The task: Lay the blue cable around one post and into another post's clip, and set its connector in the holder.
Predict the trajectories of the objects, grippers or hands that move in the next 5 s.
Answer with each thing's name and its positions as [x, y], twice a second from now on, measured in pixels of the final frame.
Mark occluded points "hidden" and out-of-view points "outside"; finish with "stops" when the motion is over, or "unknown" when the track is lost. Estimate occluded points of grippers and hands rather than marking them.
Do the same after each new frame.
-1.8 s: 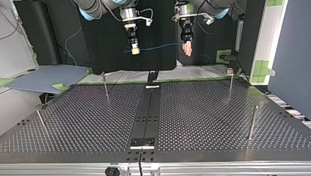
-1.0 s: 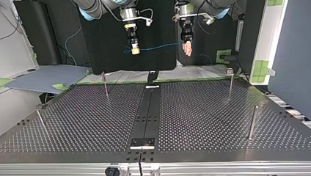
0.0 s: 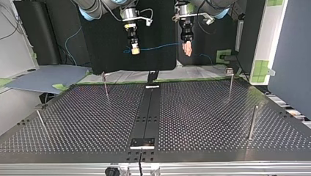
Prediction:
blue cable: [170, 45] [170, 45] [170, 45] [171, 41] [171, 36] [171, 34] [171, 38] [171, 49] [171, 62] [177, 74] [187, 83]
robot's left gripper: [187, 47] [187, 47] [187, 48] [187, 48] [186, 42] [188, 35] [185, 43] [189, 56] [193, 67] [206, 82] [229, 98]
robot's right gripper: [135, 51] [135, 51] [135, 51] [141, 43] [141, 42] [141, 42] [144, 41] [136, 50] [129, 65] [124, 77] [123, 84]

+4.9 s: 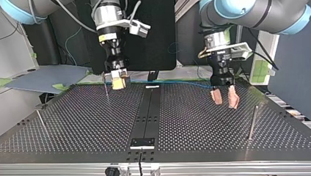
blue cable: [184, 83] [199, 85] [208, 88] [216, 92] [224, 98] [229, 103] [226, 108] [220, 114] [211, 116] [203, 116] [203, 113]
robot's left gripper: [224, 96] [246, 99] [249, 102] [269, 111] [287, 119] [304, 122] [288, 126] [278, 129] [270, 125] [264, 122] [266, 123]
robot's right gripper: [121, 83] [136, 87] [147, 87] [158, 88] [167, 91] [167, 102] [164, 108] [153, 112] [129, 111] [102, 112] [106, 101]

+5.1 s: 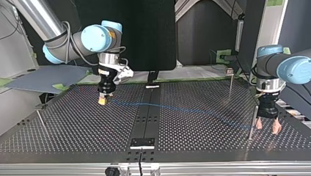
blue cable: [203, 112] [201, 107] [198, 106] [195, 103] [193, 101] [193, 100] [192, 100] [194, 98] [197, 95] stops
robot's left gripper: [266, 124] [260, 119] [260, 118] [260, 119] [260, 118] stops
robot's right gripper: [106, 99] [99, 90] [95, 74] [90, 64] [82, 58] [72, 61] [65, 65] [72, 62] [80, 68] [88, 72] [92, 72]

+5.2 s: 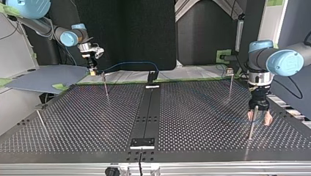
robot's left gripper: [259, 116] [259, 116] [260, 113] [263, 107] [260, 104] [260, 101] [261, 97] [265, 94] [274, 101] [282, 108] [289, 116]
robot's right gripper: [94, 72] [99, 71] [101, 71] [99, 71] [96, 71] stops

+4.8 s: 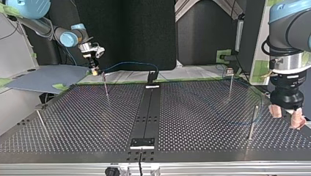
robot's left gripper: [285, 113] [294, 117] [279, 106] [279, 105] [279, 105] [280, 105] [286, 104] [288, 104] [291, 104] [297, 104] [283, 104]

